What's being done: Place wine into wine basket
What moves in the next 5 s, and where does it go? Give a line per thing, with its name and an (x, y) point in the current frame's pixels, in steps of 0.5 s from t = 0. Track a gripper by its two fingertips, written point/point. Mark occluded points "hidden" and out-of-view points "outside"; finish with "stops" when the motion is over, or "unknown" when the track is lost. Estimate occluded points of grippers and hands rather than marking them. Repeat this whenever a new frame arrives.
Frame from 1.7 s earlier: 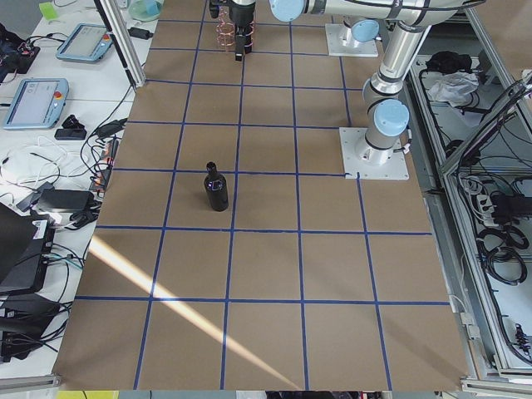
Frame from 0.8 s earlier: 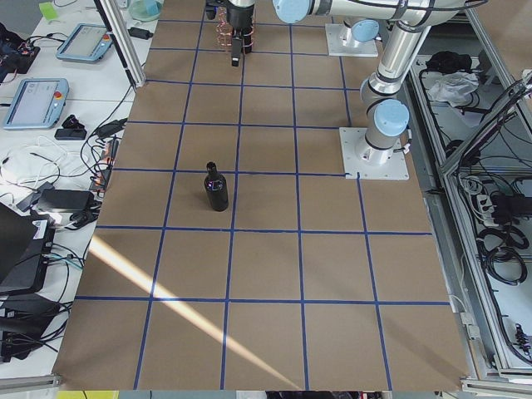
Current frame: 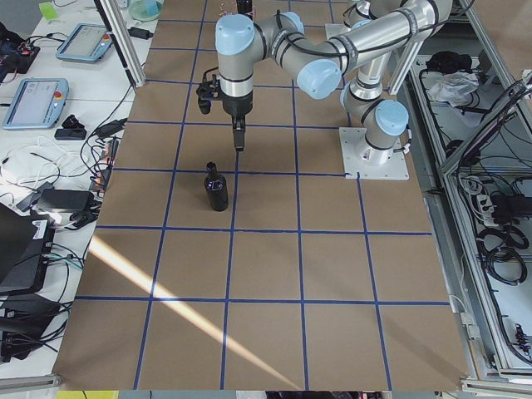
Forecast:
dark wine bottle: (216, 190) (216, 190) (216, 189) (217, 188) (223, 175) (243, 146) (263, 121) (273, 107) (283, 94) (290, 86) (291, 88)
robot's left gripper: (239, 152)/(238, 130) (212, 179)/(217, 156) (207, 180)/(211, 158) (210, 177)/(212, 166) (211, 164)/(213, 156) (239, 134)/(239, 127) (265, 89)/(263, 83) (285, 70)/(283, 64) (287, 68)/(286, 63) (286, 69)/(285, 63) (284, 68)/(282, 58)

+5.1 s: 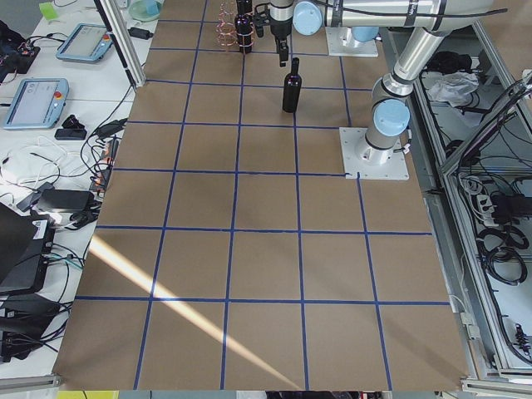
robot's left gripper: (282, 66)/(279, 54) (277, 59)/(272, 43) (276, 64)/(269, 46) (269, 69)/(261, 50) (267, 76)/(260, 56) stops
robot's right gripper: outside outside (271, 4)/outside (279, 41)/(282, 28) (286, 57)/(289, 44) (291, 68)/(293, 54) (290, 73)/(292, 59) (292, 77)/(294, 63) (293, 76)/(294, 65) (293, 73)/(293, 68) (289, 55)/(289, 50)

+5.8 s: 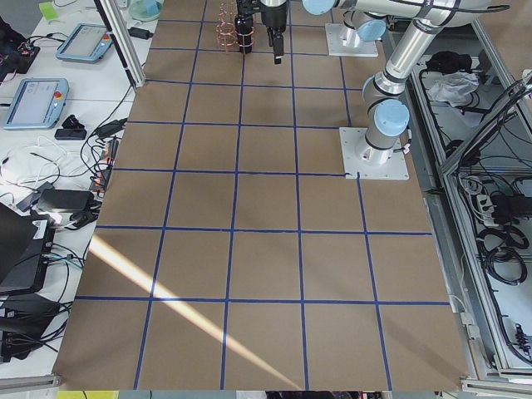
robot's left gripper: (278, 64)/(273, 48) (265, 60)/(262, 44) (252, 57)/(250, 40) stops

